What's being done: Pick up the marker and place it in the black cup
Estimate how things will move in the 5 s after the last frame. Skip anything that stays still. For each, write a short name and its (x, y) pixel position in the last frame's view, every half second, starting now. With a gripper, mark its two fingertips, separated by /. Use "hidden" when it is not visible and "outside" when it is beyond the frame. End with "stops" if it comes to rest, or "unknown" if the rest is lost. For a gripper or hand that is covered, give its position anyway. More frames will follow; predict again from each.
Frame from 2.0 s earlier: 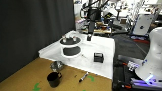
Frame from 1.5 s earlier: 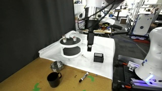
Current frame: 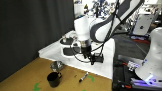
black and white marker: (84, 77) (84, 77) (84, 77) (84, 77) (84, 77) (83, 77) (82, 76) (82, 74) (82, 68) (81, 67) (78, 68)
gripper: (85, 58)/(92, 64) (80, 65)/(87, 71) (81, 72)/(89, 76) (80, 73)/(88, 77) (80, 72)/(88, 76) (80, 74)/(86, 77) (81, 74)/(83, 76) (83, 73)/(84, 74) (81, 66)/(83, 67) (82, 65)/(84, 66) (77, 66)/(79, 67)

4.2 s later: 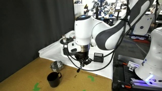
black and white marker: (82, 66) (81, 67) (73, 69) (58, 72) (52, 72) (49, 75) (45, 80) (48, 79) (51, 78) stops
gripper: (81, 65)/(83, 66) (82, 65)/(84, 66) (72, 67)/(74, 68) (57, 73)/(59, 75) (54, 70)/(55, 72) (49, 73)/(50, 74) (45, 78)/(47, 80) (45, 78)/(46, 80) (46, 74)/(49, 79) (45, 72)/(49, 80) (49, 68)/(55, 77)

